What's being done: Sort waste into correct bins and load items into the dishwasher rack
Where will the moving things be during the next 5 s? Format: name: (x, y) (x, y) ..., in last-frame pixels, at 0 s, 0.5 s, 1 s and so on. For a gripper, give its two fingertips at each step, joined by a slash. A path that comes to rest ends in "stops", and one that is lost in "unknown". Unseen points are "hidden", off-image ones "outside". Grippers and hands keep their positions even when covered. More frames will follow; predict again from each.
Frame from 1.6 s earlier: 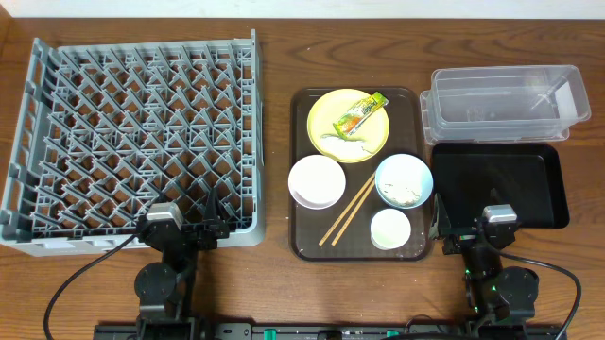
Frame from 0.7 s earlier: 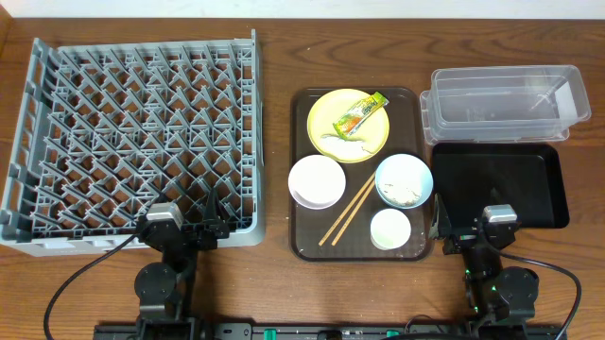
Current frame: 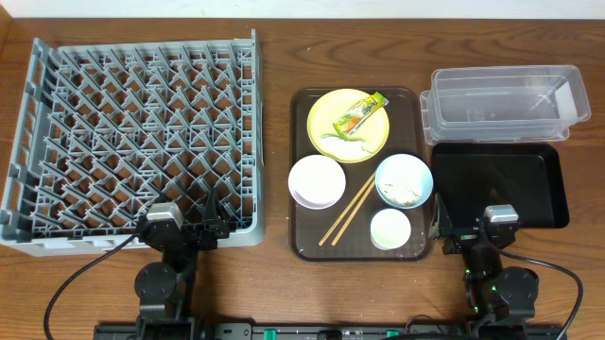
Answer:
yellow-green snack wrapper: (360, 114) (360, 114) (360, 114) (360, 114) (360, 114) (356, 114) (377, 87) (445, 86) (477, 105) (471, 110) (471, 110)
robot's left gripper: (168, 196)/(213, 190) (168, 199)/(214, 192) (155, 204)/(204, 191) (159, 195)/(208, 182) stops
robot's right gripper: (439, 194)/(490, 192) (443, 192)/(495, 190) (427, 150)/(477, 144) (379, 119)/(413, 110) (354, 122)/(378, 123) (353, 119)/(366, 122) (368, 112)/(368, 112) (481, 84)/(481, 84) (482, 84)/(498, 102) (394, 102)/(415, 104) (343, 148)/(365, 140)

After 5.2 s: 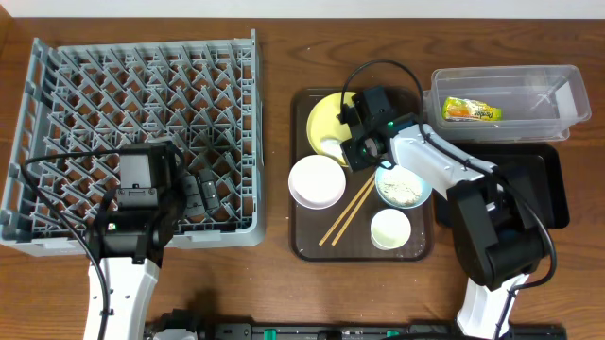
crumpled white napkin: (343, 148) (396, 85) (454, 54) hidden hidden (495, 116) stops
light blue bowl: (404, 181) (404, 181) (404, 181) (404, 181) (404, 181) (404, 181) (404, 181) (404, 181) (406, 176) (416, 165) (461, 163)
robot's right gripper: (348, 157)/(359, 152) (394, 108)/(394, 108) (494, 90)/(500, 92) (469, 90)/(496, 99) (412, 155)/(438, 156) (372, 175)/(391, 173) (372, 184)/(385, 185) (376, 181)/(376, 181) (380, 174)/(380, 174) (396, 158)/(396, 158) (451, 148)/(451, 148)

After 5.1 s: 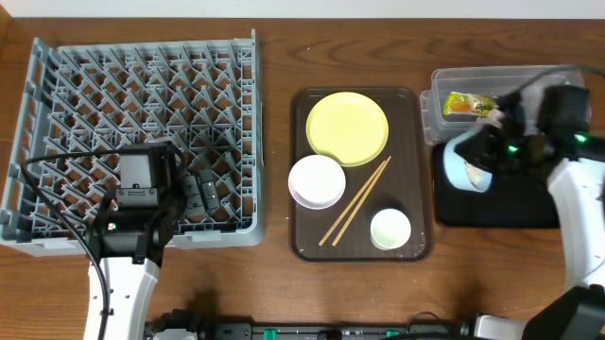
light blue bowl: (470, 162) (482, 169) (499, 168) (513, 169) (514, 168) (508, 161) (504, 157) (501, 160) (499, 165) (510, 176) (516, 163)
robot's right gripper: (459, 150)/(459, 150) (485, 161)/(485, 161) (508, 166)/(508, 166) (521, 168)/(521, 168) (525, 165)/(525, 165) (520, 163)/(520, 163) (507, 164)/(507, 164) (506, 161)/(506, 161) (511, 157)/(511, 157) (526, 163)/(526, 163) (530, 155)/(530, 155)

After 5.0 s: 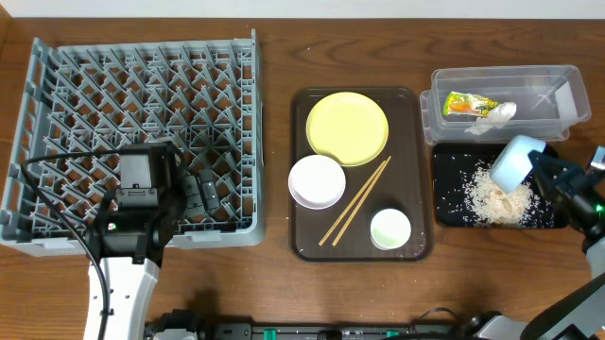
light blue bowl: (516, 163) (517, 161) (502, 154) (448, 130) (384, 105) (371, 112) (357, 120) stops
white cup: (390, 230) (390, 230) (390, 230) (390, 230) (390, 230) (390, 230) (390, 230) (390, 230) (390, 230) (390, 230) (386, 178)
robot's right gripper: (530, 155)/(530, 155) (530, 152)/(530, 152) (526, 150)/(526, 150) (446, 123)/(446, 123) (378, 107)/(378, 107) (355, 115)/(355, 115) (331, 141)/(344, 133) (369, 153)/(386, 145) (393, 200)/(404, 196) (404, 224)/(407, 224) (400, 196)/(400, 196)

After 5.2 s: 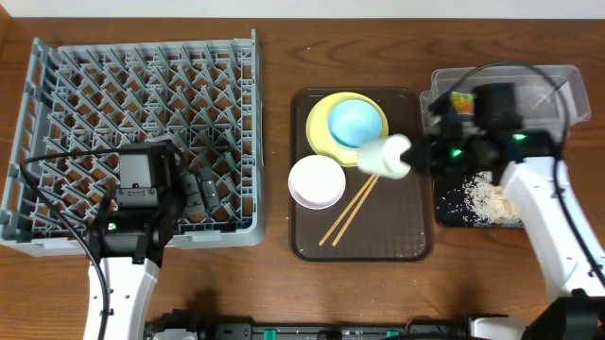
white cup: (385, 157) (361, 149) (337, 142) (332, 142) (332, 144) (337, 143) (318, 138) (265, 129) hidden hidden hidden
robot's left gripper: (159, 193)/(208, 180) (226, 137)/(260, 129) (289, 146)/(294, 135) (327, 152)/(332, 147) (333, 152)/(339, 146) (334, 149)/(340, 146) (313, 145)/(323, 143) (254, 142)/(270, 134) (180, 153)/(210, 146) (145, 188)/(176, 175) (164, 200)/(194, 187)
robot's right gripper: (403, 156)/(403, 156) (361, 134)/(361, 134) (346, 133)/(346, 133) (344, 136)/(344, 136) (338, 138)/(338, 138) (334, 144)/(333, 138) (343, 138)/(344, 134) (375, 122)/(379, 121) (401, 155)/(404, 155) (434, 161)/(434, 161) (437, 162)/(437, 162)

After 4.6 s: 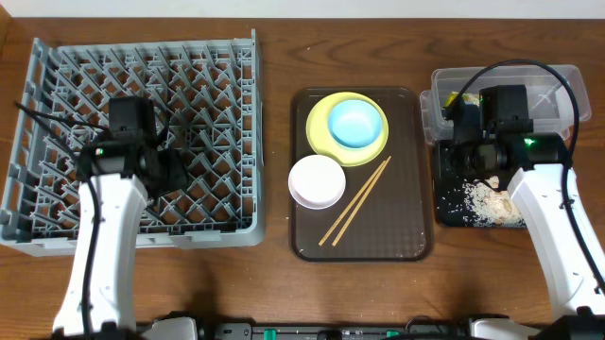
pale pink bowl: (317, 181) (317, 181) (317, 181) (317, 181) (317, 181) (317, 181) (317, 181) (317, 180) (313, 176) (252, 132) (188, 84)
robot's left gripper: (146, 190)/(176, 177) (164, 201)/(196, 187) (159, 182)/(198, 164) (253, 162)/(290, 163) (276, 175)/(306, 179) (303, 164)/(332, 174) (330, 181)/(356, 197) (332, 190)/(340, 196) (334, 193)/(335, 194) (277, 130)/(278, 130) (185, 74)/(186, 74)

